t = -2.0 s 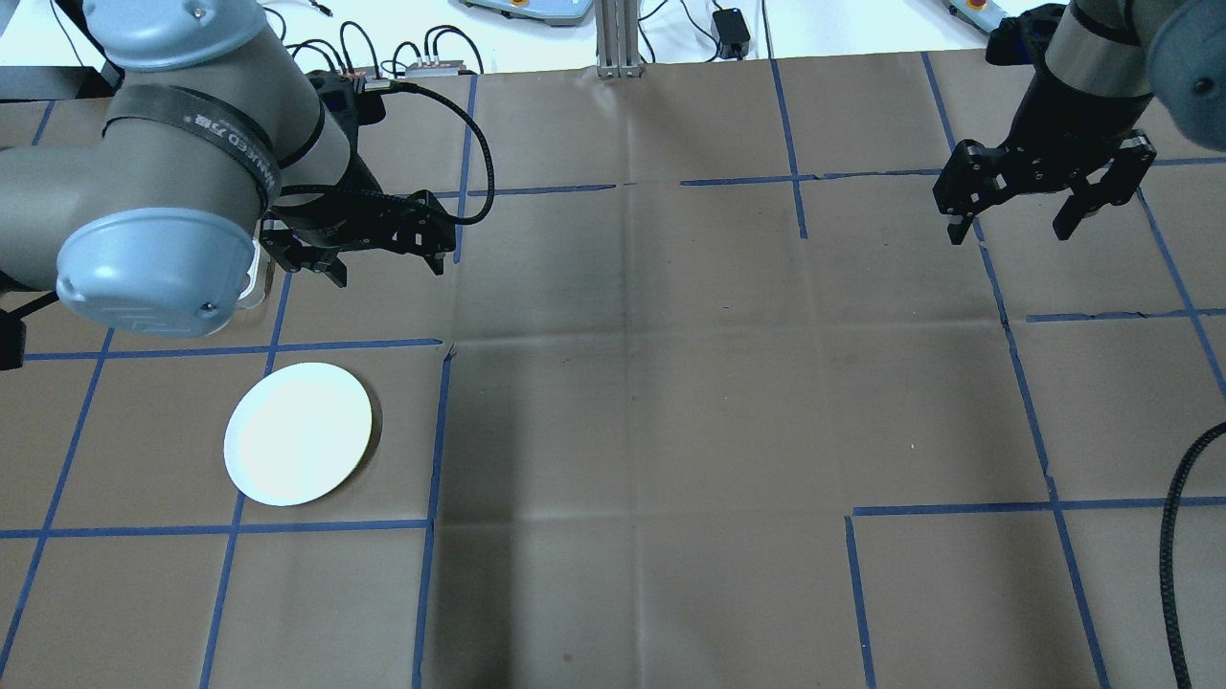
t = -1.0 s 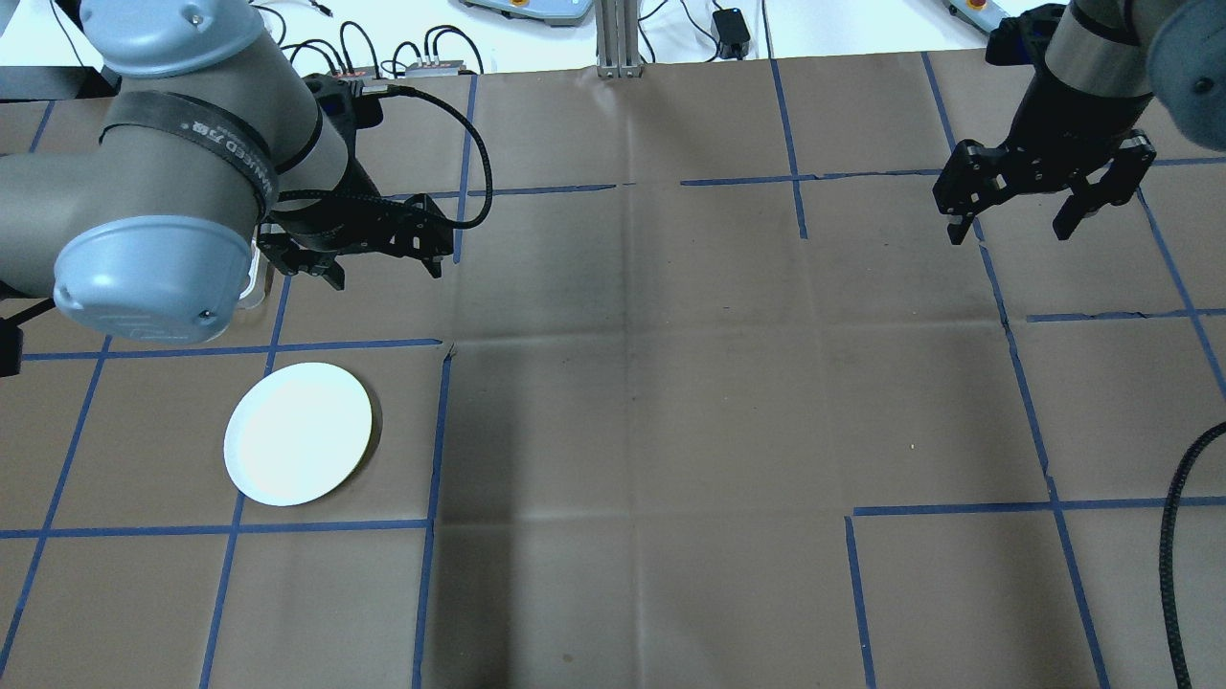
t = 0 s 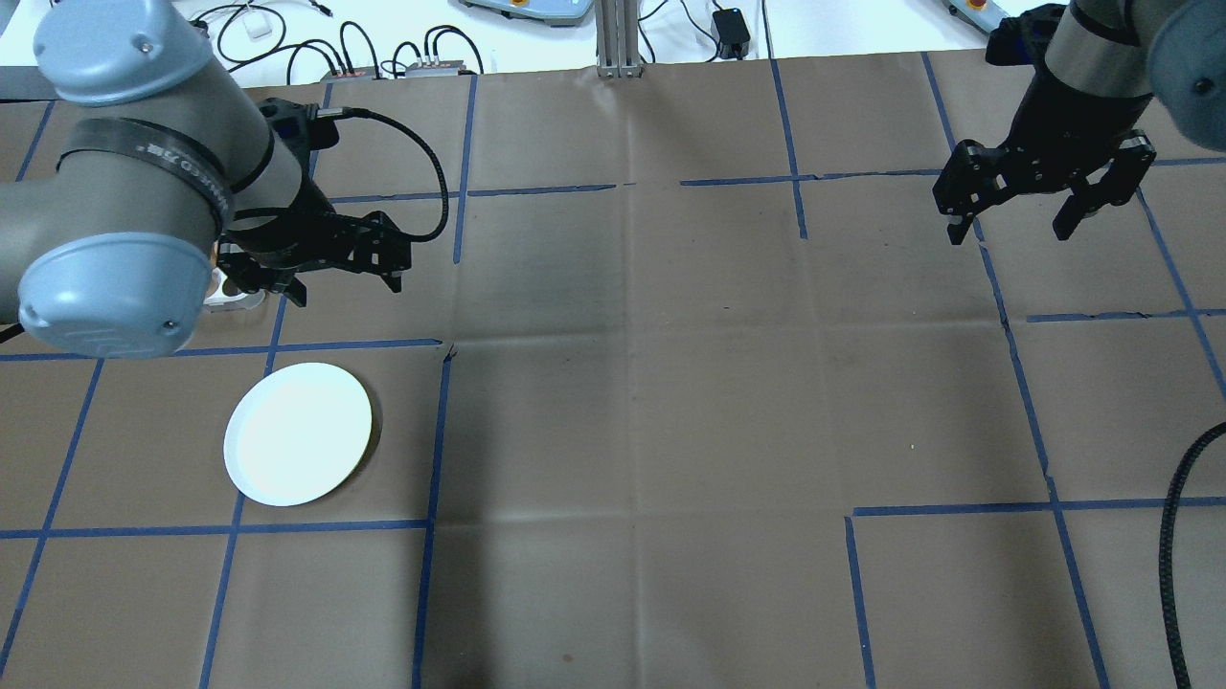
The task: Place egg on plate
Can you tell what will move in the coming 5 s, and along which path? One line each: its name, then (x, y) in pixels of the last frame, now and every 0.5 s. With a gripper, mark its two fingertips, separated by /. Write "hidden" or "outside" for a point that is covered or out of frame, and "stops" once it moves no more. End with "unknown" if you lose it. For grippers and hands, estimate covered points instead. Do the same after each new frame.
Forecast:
robot's left gripper: (306, 297)/(392, 285) (182, 289)/(265, 278) (121, 323)/(195, 306) (119, 317)/(187, 299) (150, 305)/(215, 292) (162, 298)/(223, 286) (169, 294)/(220, 284) (179, 292)/(213, 285) (184, 289)/(206, 285) (181, 284)/(198, 281) (179, 290)/(193, 288)

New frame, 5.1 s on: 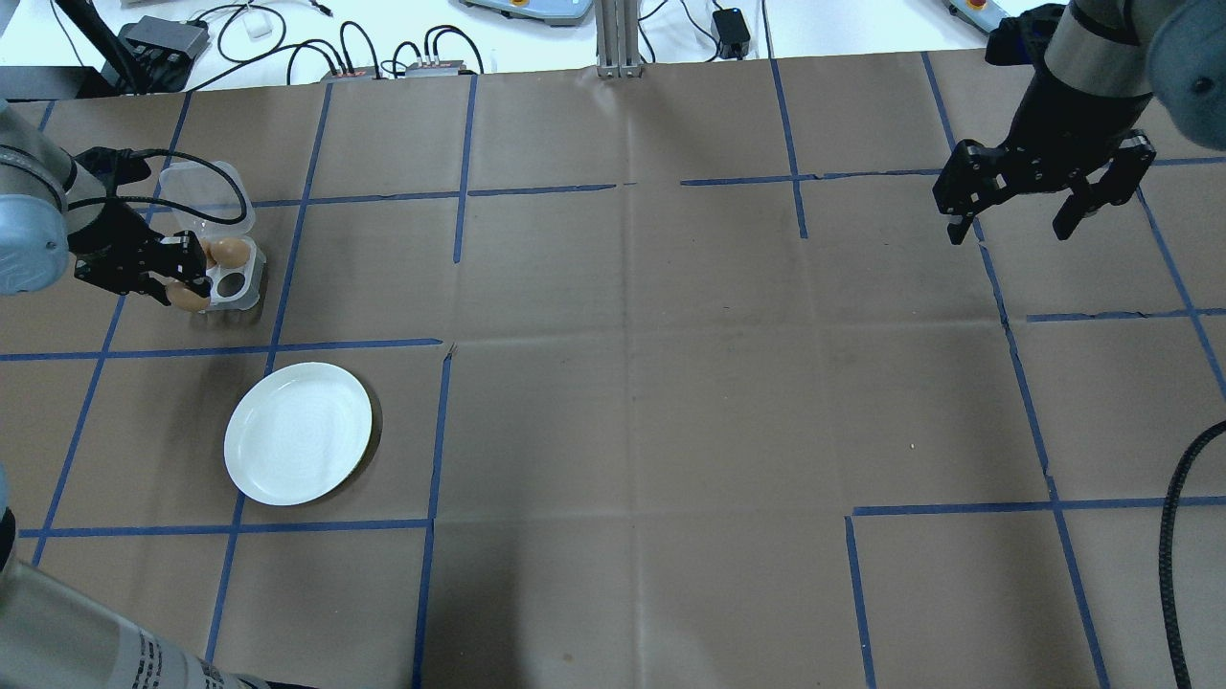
brown egg: (186, 295) (241, 363) (277, 402) (293, 408) (306, 404) (327, 397) (340, 392) stops
robot's left gripper: (184, 300)/(198, 297) (242, 367)/(256, 362) (235, 419)/(297, 392) (204, 359)/(267, 334) (180, 273)/(237, 268) (183, 239)/(220, 267) (184, 236)/(200, 280) stops

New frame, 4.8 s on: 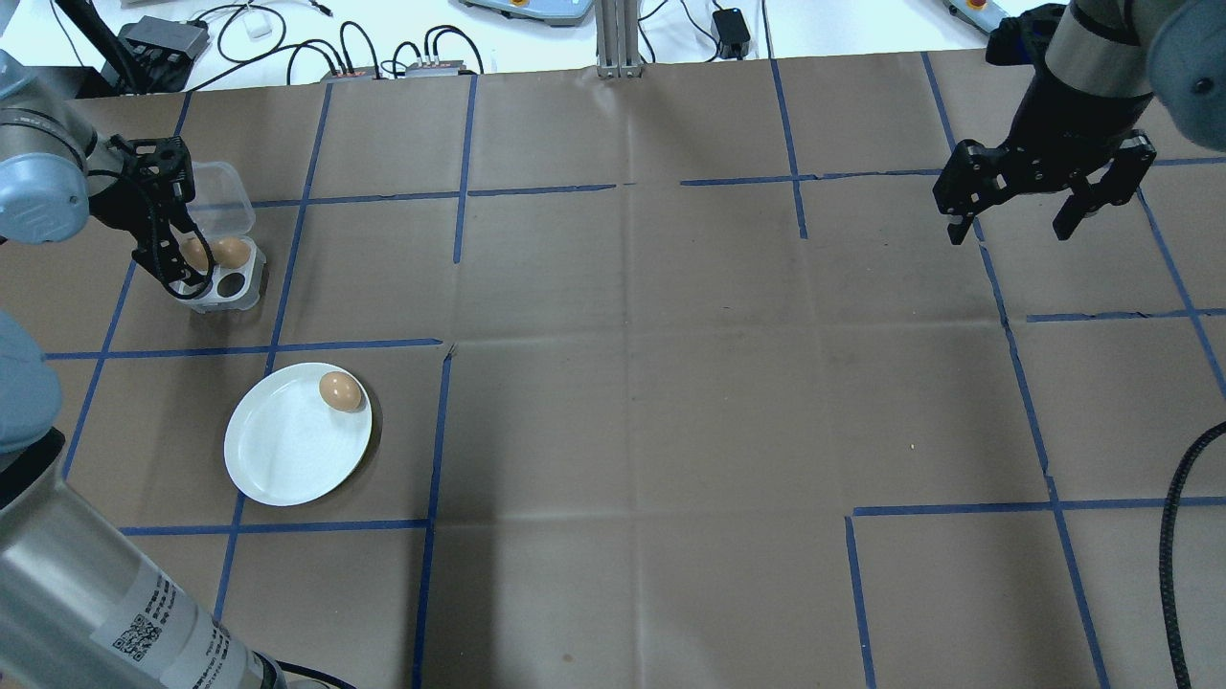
brown egg: (199, 251) (199, 251) (198, 251) (195, 251) (190, 251) (168, 249) (165, 269) (224, 336) (280, 381) (259, 403) (268, 401)
robot's left gripper: (192, 233)/(197, 280) (196, 235)/(201, 280) (197, 238)/(202, 273) (199, 242)/(202, 266) (200, 256)/(200, 259) (175, 253)/(175, 254) (167, 269)/(167, 270) (219, 334)/(220, 338) (257, 367)/(283, 408) (286, 354)/(313, 391) (247, 318)/(283, 345)

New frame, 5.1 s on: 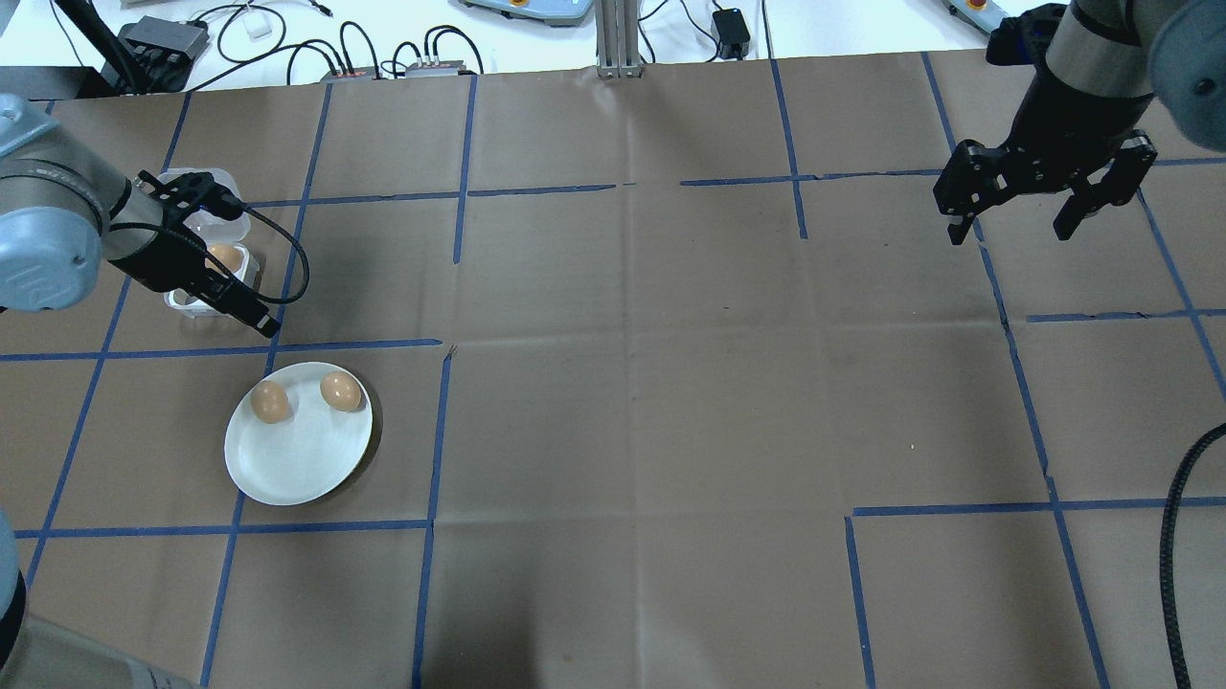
brown egg: (270, 400) (291, 393) (304, 385) (300, 385) (291, 386) stops
brown egg: (222, 258) (222, 258) (222, 258) (218, 258) (218, 258) (217, 258) (215, 258) (214, 257) (208, 266) (237, 363) (272, 416)
robot's left gripper: (230, 307)/(272, 330) (182, 278)/(242, 275) (179, 280)/(239, 265) (174, 269)/(233, 256) (189, 256)/(245, 246) (206, 261)/(240, 256) (219, 266)/(229, 264) (212, 259)/(220, 258) (207, 270)/(214, 269) (236, 380)/(244, 377) (226, 419)/(280, 397)

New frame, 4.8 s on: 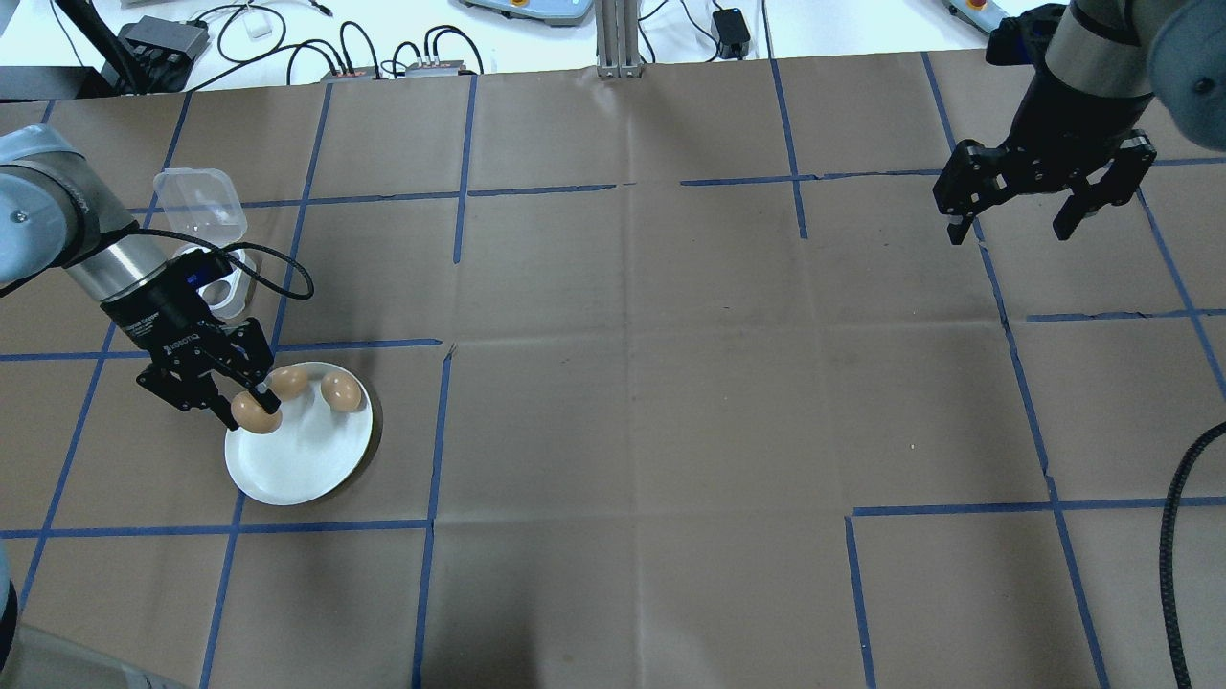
brown egg: (257, 411) (299, 423) (343, 434) (328, 431) (318, 429) (326, 430) (335, 432) (345, 433) stops
robot's left gripper: (240, 422)/(269, 410) (219, 406)/(283, 381) (205, 379)/(271, 356) (187, 267)/(262, 254) (268, 181)/(353, 168) (333, 167)/(424, 163) (325, 169)/(416, 167) (298, 203)/(389, 195) (311, 208)/(397, 194) (299, 209)/(385, 193) (298, 211)/(384, 194)

